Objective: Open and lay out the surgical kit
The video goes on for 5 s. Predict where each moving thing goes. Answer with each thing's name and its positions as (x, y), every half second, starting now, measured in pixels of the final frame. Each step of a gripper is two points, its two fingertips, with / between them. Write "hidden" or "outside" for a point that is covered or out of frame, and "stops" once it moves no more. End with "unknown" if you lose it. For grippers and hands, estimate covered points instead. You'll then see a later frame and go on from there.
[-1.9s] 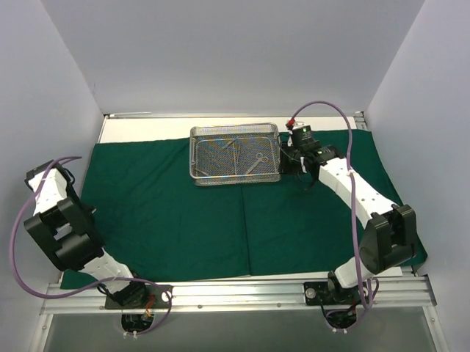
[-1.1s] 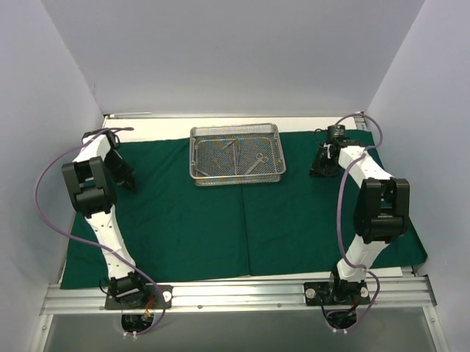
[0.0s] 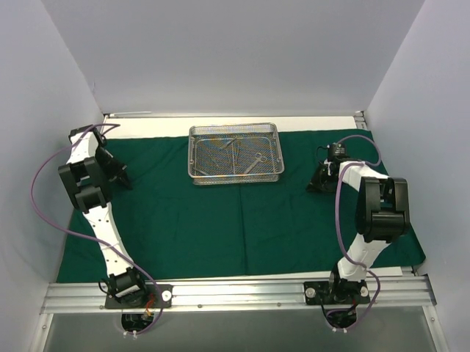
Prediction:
wire mesh tray: (235, 154) (234, 154) (234, 154) (234, 154) (234, 154) (234, 154) (234, 154) (234, 154) (234, 154) (228, 153) (218, 160)
steel tweezers: (238, 152) (237, 152) (237, 152) (237, 152) (237, 152) (237, 152) (237, 152) (237, 152) (237, 152) (232, 151) (219, 158)
pointed steel tweezers: (213, 158) (212, 158) (211, 158) (211, 158) (211, 158) (211, 158) (211, 158) (211, 158) (211, 158) (206, 157) (193, 164)
steel scissors: (256, 163) (255, 164) (255, 164) (255, 164) (255, 164) (255, 164) (255, 164) (255, 164) (255, 164) (249, 162) (239, 166)
short steel instrument: (228, 144) (227, 144) (227, 144) (227, 144) (227, 144) (227, 144) (227, 144) (227, 144) (227, 144) (222, 141) (209, 147)
small steel tweezers: (201, 172) (200, 172) (200, 172) (200, 172) (200, 172) (200, 172) (200, 172) (200, 172) (200, 172) (193, 170) (186, 179)
long thin steel instrument: (234, 158) (233, 158) (233, 158) (233, 158) (233, 158) (233, 158) (233, 158) (233, 158) (233, 158) (227, 157) (216, 163)
left gripper: (129, 188)/(131, 187) (129, 187)/(131, 186) (128, 183)/(133, 180) (124, 168)/(142, 158) (118, 162)/(146, 144) (147, 154)/(173, 144) (170, 155)/(193, 151) (175, 158)/(197, 157) (183, 160)/(195, 159) (180, 158)/(186, 157) (169, 168)/(173, 167)
right gripper: (306, 190)/(309, 191) (305, 193)/(308, 194) (301, 187)/(307, 189) (289, 169)/(303, 172) (276, 153)/(296, 156) (274, 156)/(293, 156) (271, 156)/(292, 156) (272, 160)/(290, 159) (273, 157)/(284, 157) (268, 156)/(275, 156) (260, 157)/(264, 157)

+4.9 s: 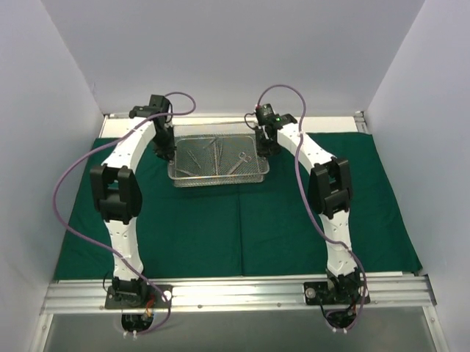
wire mesh tray: (217, 155) (218, 177) (216, 194) (214, 203) (212, 210) (198, 209) stops
steel tweezers: (220, 153) (216, 176) (214, 190) (211, 195) (206, 197) (199, 195) stops
pointed steel tweezers: (194, 158) (191, 187) (191, 208) (190, 219) (190, 226) (198, 219) stops
steel scissors: (239, 163) (239, 179) (236, 183) (232, 179) (229, 182) (223, 183) stops
short steel instrument: (210, 142) (204, 166) (197, 183) (192, 193) (189, 198) hidden hidden (181, 202) stops
small steel tweezers: (185, 172) (191, 202) (195, 220) (198, 230) (199, 235) hidden (189, 228) stops
long thin steel instrument: (216, 158) (214, 182) (212, 199) (211, 208) (211, 215) (201, 214) stops
left gripper: (169, 161)/(173, 160) (170, 195)/(174, 194) (173, 220)/(178, 218) (177, 235)/(182, 233) (178, 244)/(183, 241) (170, 259)/(193, 255) (170, 225)/(196, 222) (177, 196)/(191, 196) (183, 187)/(195, 187) (191, 187)/(203, 186) (190, 194)/(201, 191)
right gripper: (260, 155)/(264, 155) (258, 164)/(262, 164) (253, 172)/(257, 172) (245, 174)/(249, 175) (240, 179)/(245, 180) (227, 181)/(243, 184) (228, 168)/(247, 168) (246, 165)/(265, 164) (259, 163)/(278, 164) stops

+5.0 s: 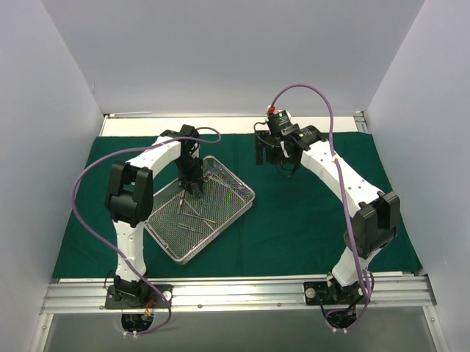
steel tweezers: (198, 195) (198, 195) (200, 196) (201, 196) (201, 196) (201, 196) (201, 199) (199, 199) (213, 181) (229, 164) (243, 154)
left gripper: (190, 194)/(201, 191) (194, 192)/(199, 191) (192, 194)/(198, 192) (186, 193)/(199, 191) (185, 187)/(200, 182) (190, 200)/(203, 195) (191, 202)/(203, 196) (196, 197)/(200, 195) (211, 181)/(214, 179) (227, 166)/(229, 164) (241, 155)/(242, 152)
right gripper: (258, 164)/(277, 164) (258, 164)/(277, 164) (258, 165)/(277, 165) (258, 167)/(277, 167) (260, 170)/(278, 169) (263, 178)/(281, 177) (265, 178)/(283, 177) (267, 178)/(285, 177) (253, 171)/(270, 170) (240, 164)/(255, 164) (243, 156)/(253, 155)

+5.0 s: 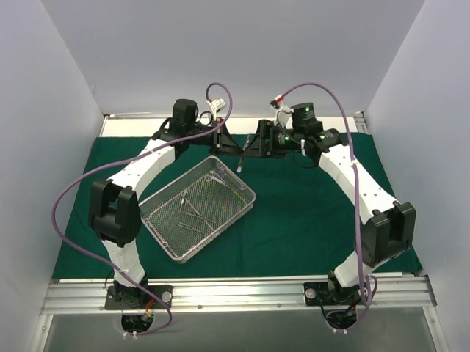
steel tweezers: (244, 153) (247, 146) (250, 147) (251, 147) (252, 149) (252, 150) hidden hidden hidden hidden hidden
left gripper: (242, 154)/(243, 151) (245, 149)/(247, 146) (248, 149)/(249, 147) (250, 150)/(251, 147) (251, 152)/(252, 149) (250, 153)/(251, 149) (190, 160)/(212, 154) (174, 174)/(197, 168) (171, 180)/(194, 174) (169, 182)/(192, 176) (167, 184)/(191, 178)
right gripper: (243, 155)/(253, 155) (257, 145)/(267, 149) (255, 142)/(262, 145) (253, 140)/(258, 142) (254, 142)/(257, 143) (254, 143)/(256, 145) (283, 139)/(287, 140) (279, 158)/(282, 159) (293, 156)/(296, 156) (297, 161)/(300, 162) (298, 162)/(301, 163)

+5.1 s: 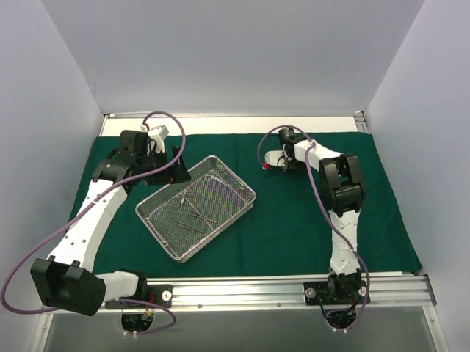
left gripper: (167, 184)/(190, 179) (167, 184)/(190, 179) (167, 184)/(190, 180) (163, 194)/(189, 189) (168, 198)/(190, 195) (179, 196)/(191, 200) (185, 201)/(195, 204) (191, 213)/(201, 210) (195, 218)/(205, 213) stops
right gripper: (298, 162)/(301, 164) (298, 162)/(301, 164) (296, 160)/(299, 167) (261, 156)/(277, 153) (254, 154)/(276, 151) (266, 153)/(290, 157) (271, 158)/(296, 165) (276, 163)/(302, 173) stops

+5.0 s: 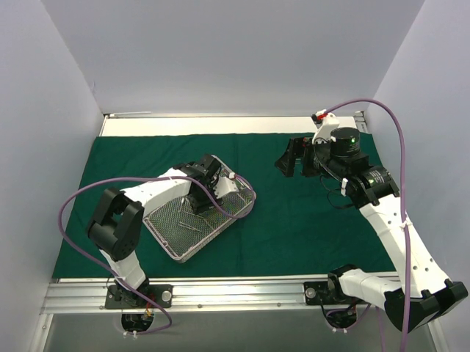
pointed steel tweezers: (199, 217) (199, 217) (199, 217) (196, 214) (196, 186) (213, 153) (229, 153) (232, 151) (237, 148) (245, 146) (290, 153)
left gripper: (195, 214)/(205, 210) (195, 217)/(204, 213) (196, 219)/(202, 215) (193, 217)/(197, 214) (193, 190)/(196, 188) (210, 160)/(212, 158) (229, 157)/(230, 154) (224, 155)/(229, 152) (211, 159)/(222, 154) (194, 163)/(213, 157) (149, 172)/(167, 169)
right gripper: (276, 166)/(303, 176) (276, 167)/(303, 177) (276, 167)/(302, 177) (275, 167)/(302, 176) (270, 159)/(295, 167) (253, 142)/(271, 147) (235, 135)/(243, 137) (232, 138)/(236, 140) (236, 137)/(239, 139) (244, 137)/(246, 140) (293, 149)/(295, 152)

